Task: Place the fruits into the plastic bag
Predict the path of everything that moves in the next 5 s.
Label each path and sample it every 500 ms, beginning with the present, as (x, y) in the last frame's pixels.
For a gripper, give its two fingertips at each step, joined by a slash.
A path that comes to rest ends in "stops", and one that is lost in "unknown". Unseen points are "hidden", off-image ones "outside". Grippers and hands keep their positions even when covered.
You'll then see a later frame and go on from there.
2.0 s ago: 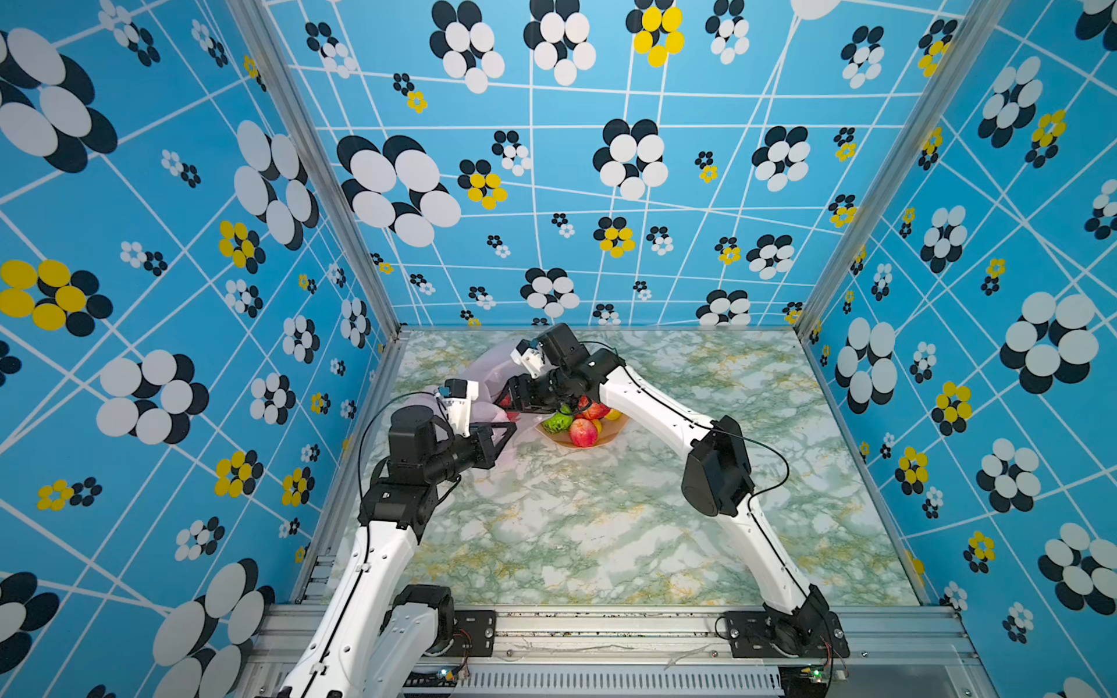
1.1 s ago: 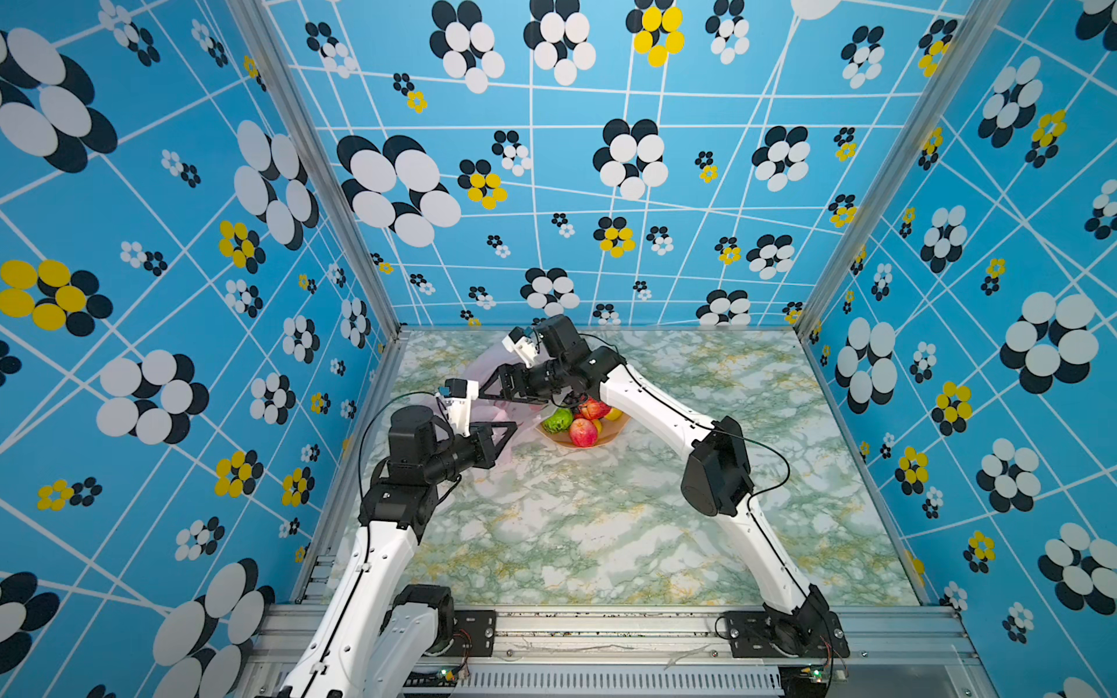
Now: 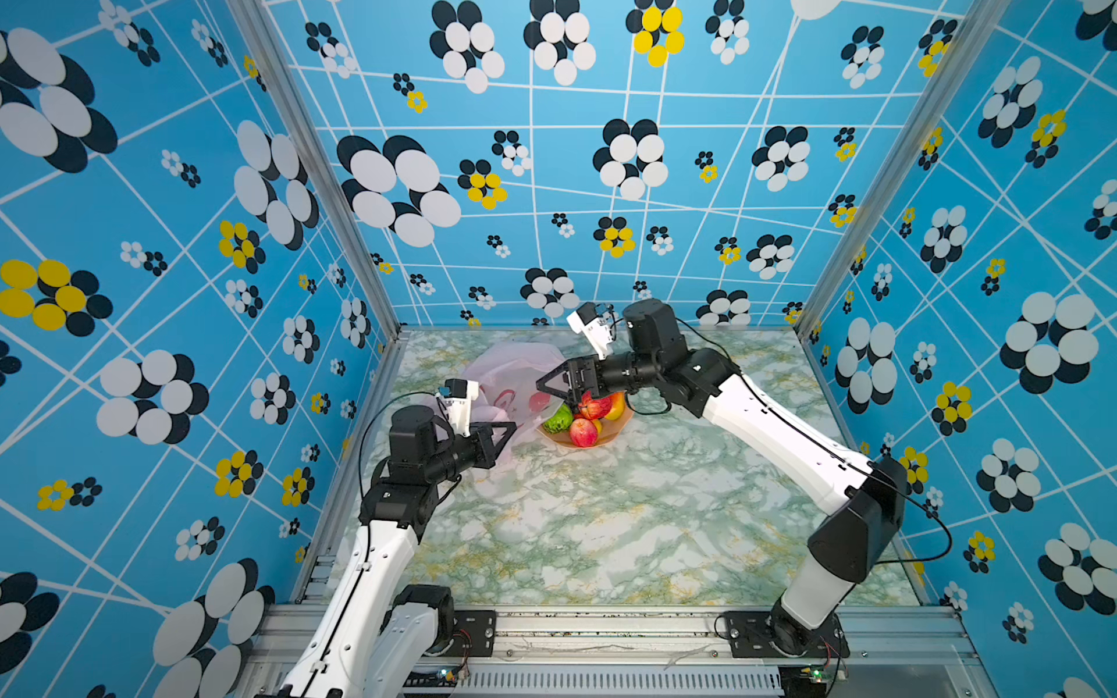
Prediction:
red apple: (593, 407) (593, 407) (593, 407) (593, 407) (593, 407) (593, 407) (593, 407) (593, 405) (599, 384) (605, 363) (602, 340)
robot's right gripper: (539, 385)/(564, 378) (571, 384)/(597, 380) (584, 380)/(621, 376) (585, 404)/(621, 394) (580, 406)/(612, 396) (580, 411)/(610, 401) (583, 412)/(609, 404) (587, 411)/(608, 404) (597, 388)/(618, 385) (600, 366)/(619, 368) (598, 345)/(615, 349)

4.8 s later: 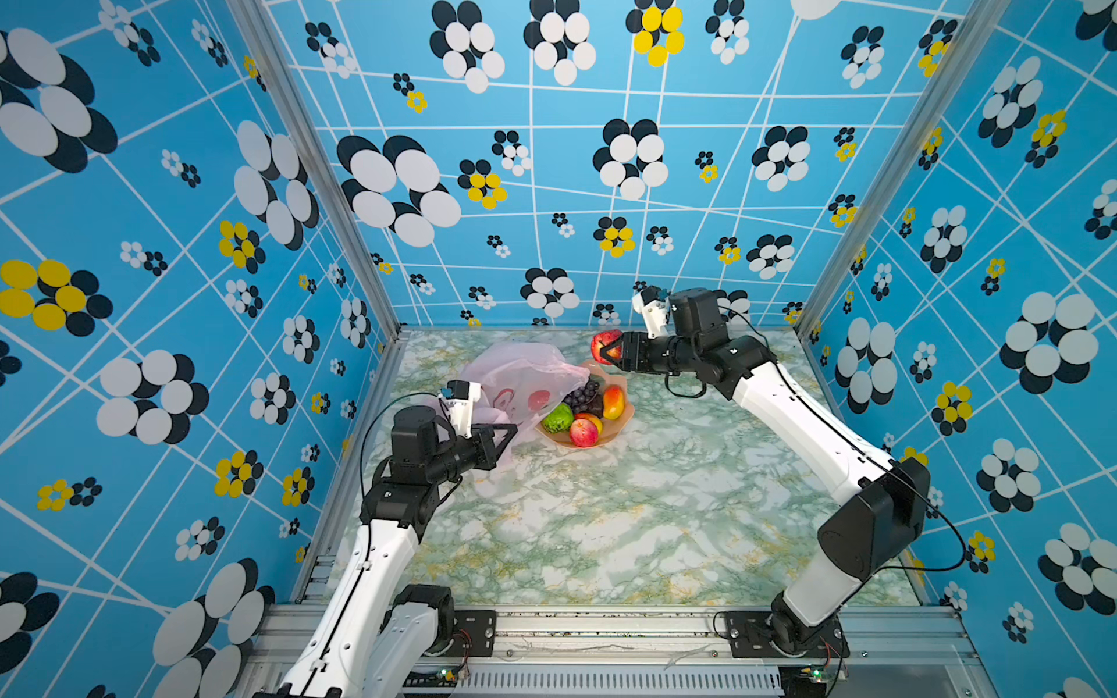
red apple: (607, 347) (595, 328) (550, 354) (539, 383) (530, 407) (520, 412) (510, 409) (502, 407) stops
robot's right gripper: (602, 352)/(620, 355) (589, 332)/(601, 338) (545, 356)/(556, 363) (538, 385)/(552, 390) (526, 416)/(543, 416) (515, 413)/(533, 413) (503, 405)/(524, 409) (493, 399)/(520, 405) (508, 385)/(537, 386) (572, 369)/(605, 367) (587, 393)/(623, 391)

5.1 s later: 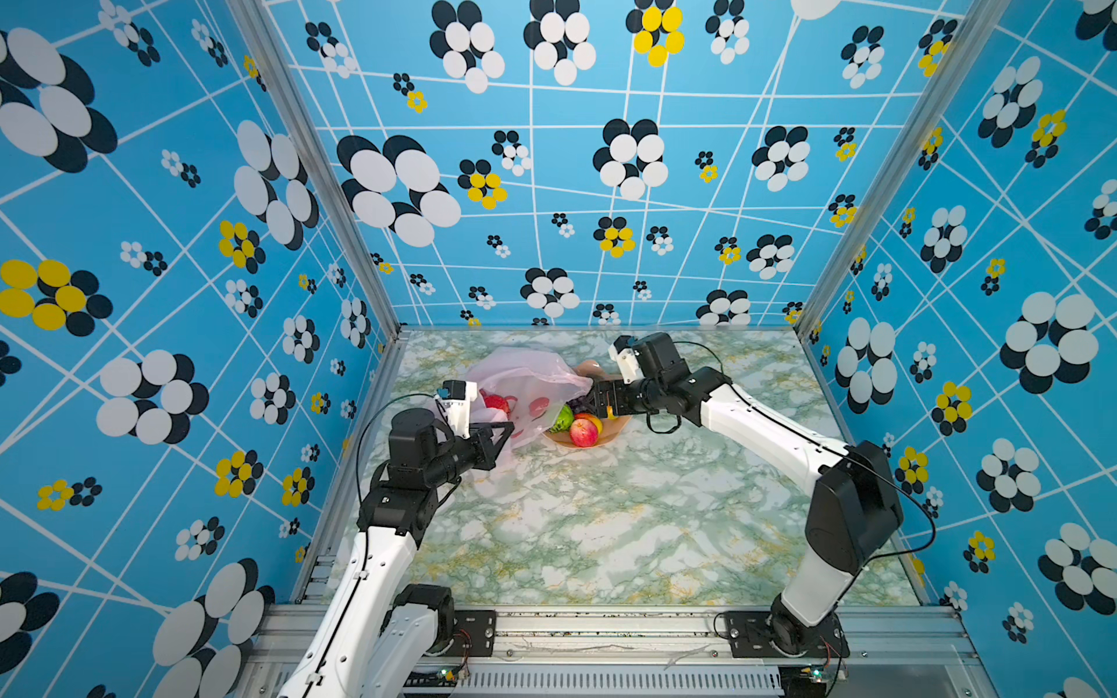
pink-red peach: (583, 433) (583, 433) (583, 433) (583, 433) (583, 433) (586, 428) (601, 409) (615, 381) (597, 367) (559, 382) (535, 410)
robot's right gripper: (584, 403)/(620, 399) (563, 430)/(599, 418) (566, 441)/(600, 427) (567, 439)/(597, 426) (570, 442)/(597, 430) (577, 438)/(597, 430) (594, 412)/(615, 406) (615, 383)/(637, 381) (579, 364)/(595, 366) (544, 378)/(558, 385) (519, 417)/(534, 423)

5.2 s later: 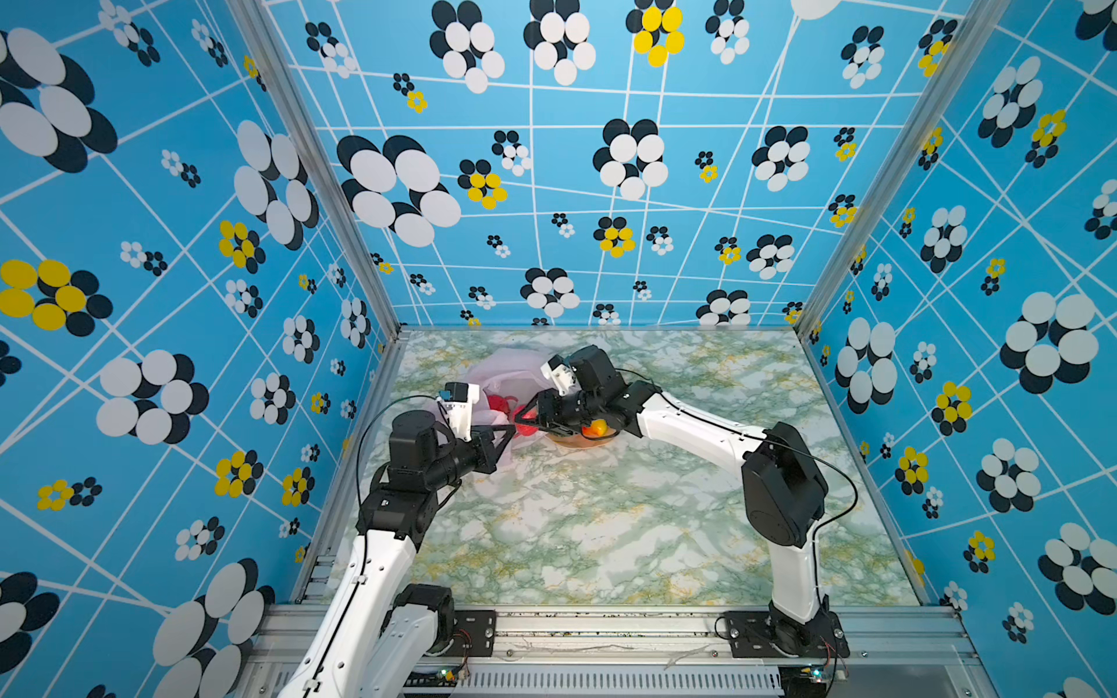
robot's left gripper: (515, 427)/(515, 427) (515, 427)/(515, 427) (515, 427)/(515, 427) (515, 427)/(515, 427) (515, 427)/(515, 427) (516, 427)/(516, 427) (512, 422)/(512, 422) (510, 387)/(510, 387) (510, 384)/(510, 384) (526, 393)/(526, 394) (525, 395)/(525, 395)
robot's right gripper: (516, 419)/(531, 425) (507, 420)/(523, 426) (499, 418)/(520, 427) (493, 416)/(522, 428) (496, 404)/(524, 413) (548, 369)/(577, 373) (603, 386)/(638, 381) (611, 370)/(653, 362) (604, 378)/(645, 372) (604, 399)/(634, 393) (602, 403)/(629, 397)

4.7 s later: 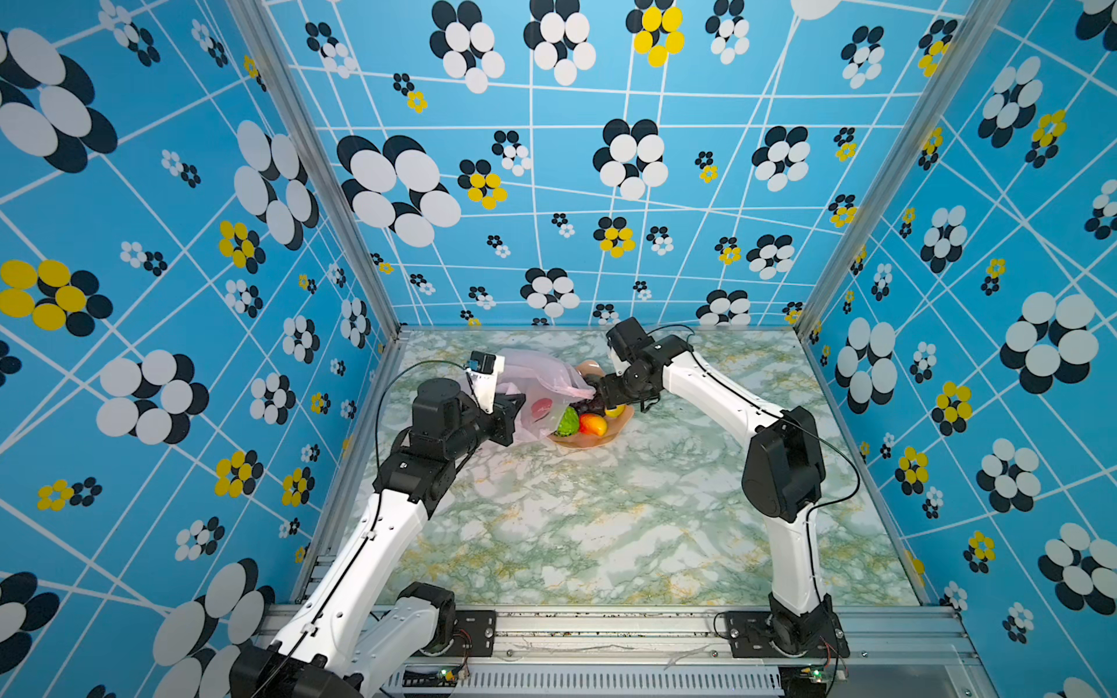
red-yellow mango: (613, 403) (613, 403) (612, 403) (611, 400) (611, 400) (611, 399) (613, 388) (614, 356) (608, 350) (572, 366) (555, 387)
robot's right gripper: (605, 401)/(632, 395) (601, 404)/(626, 399) (605, 405)/(623, 401) (605, 396)/(623, 394) (595, 394)/(621, 390) (603, 400)/(623, 396) (605, 393)/(623, 389) (608, 361)/(626, 361) (600, 347)/(613, 350) (564, 362)/(573, 371) (538, 399)/(549, 406)

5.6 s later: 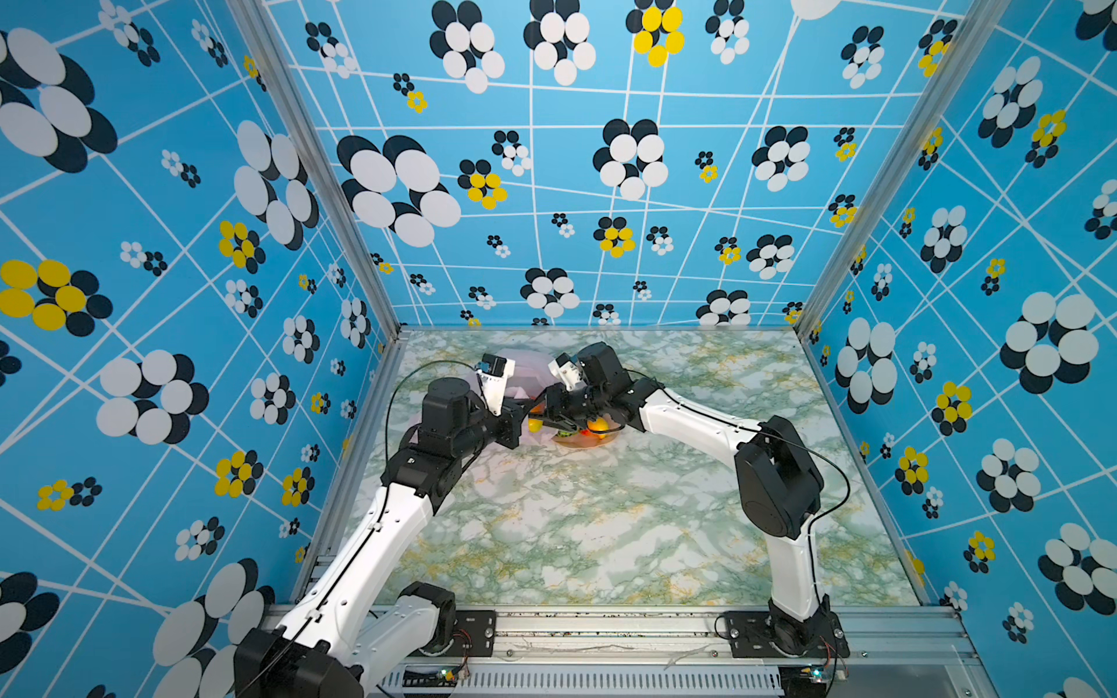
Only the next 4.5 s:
robot's right gripper: (523, 414)/(536, 421) (508, 418)/(521, 424) (495, 419)/(508, 425) (486, 416)/(512, 428) (485, 416)/(513, 429) (491, 426)/(520, 438) (526, 402)/(557, 413) (562, 410)/(595, 420) (598, 403)/(635, 408) (613, 383)/(651, 390)

